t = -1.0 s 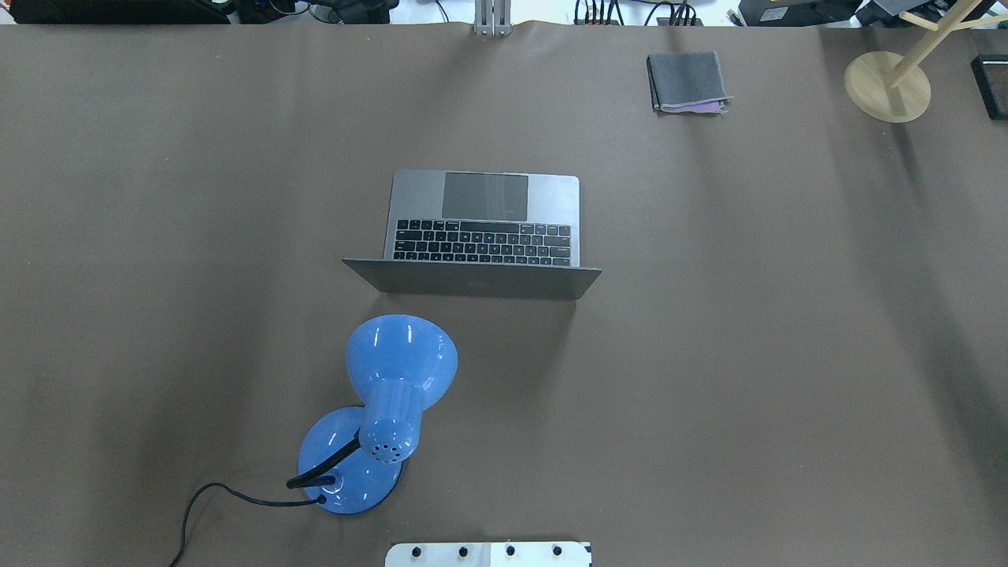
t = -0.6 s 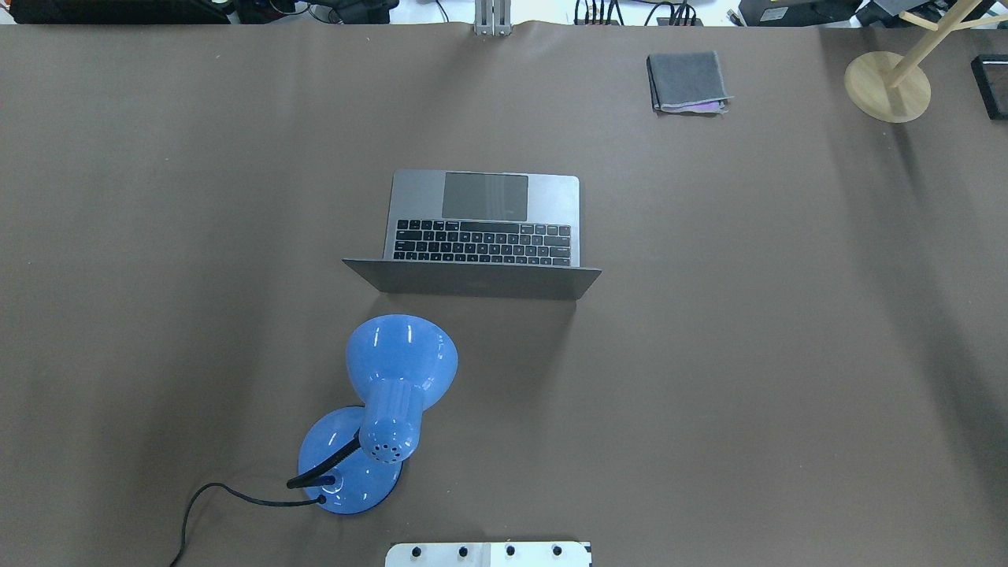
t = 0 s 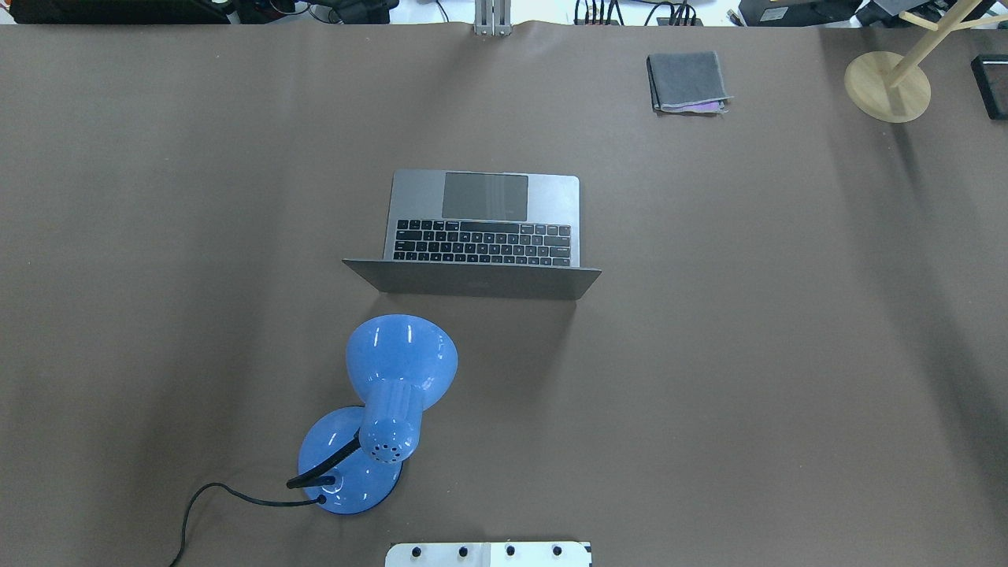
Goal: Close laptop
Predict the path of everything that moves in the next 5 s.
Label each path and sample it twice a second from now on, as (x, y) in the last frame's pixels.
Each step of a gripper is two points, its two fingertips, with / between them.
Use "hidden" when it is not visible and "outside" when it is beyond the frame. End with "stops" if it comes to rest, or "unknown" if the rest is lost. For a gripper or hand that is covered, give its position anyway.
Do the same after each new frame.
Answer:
robot's left gripper: outside outside outside outside outside (37, 228)/(77, 216) (213, 274)/(213, 274) (303, 309)/(303, 309) (338, 316)/(338, 316) (364, 300)/(364, 300) (373, 284)/(373, 284)
robot's right gripper: outside outside outside outside (957, 231)/(1006, 228) (807, 256)/(838, 265) (708, 316)/(708, 316) (616, 333)/(616, 333) (587, 312)/(587, 312) (585, 282)/(585, 282) (582, 260)/(582, 260)

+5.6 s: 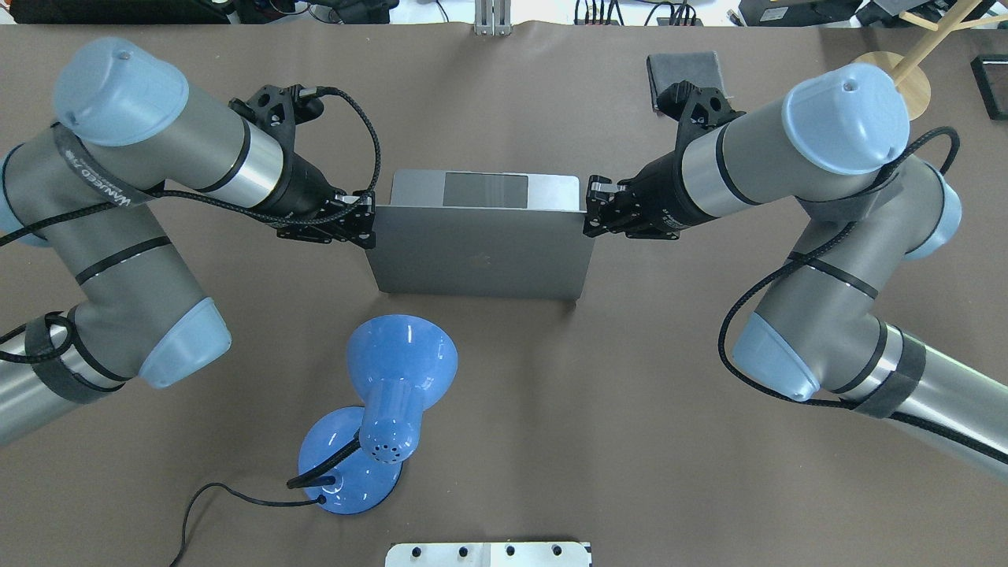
robot's left gripper: (374, 223)/(374, 223) (395, 180)/(395, 180) (404, 165)/(404, 165) (409, 167)/(409, 167) (415, 162)/(415, 161) (297, 144)/(337, 141) (13, 165)/(72, 181) outside outside outside outside
robot's right gripper: (589, 217)/(589, 217) (572, 178)/(572, 178) (553, 152)/(553, 152) (548, 162)/(548, 162) (546, 173)/(547, 173) (623, 126)/(643, 133) (851, 146)/(903, 155) outside outside outside outside

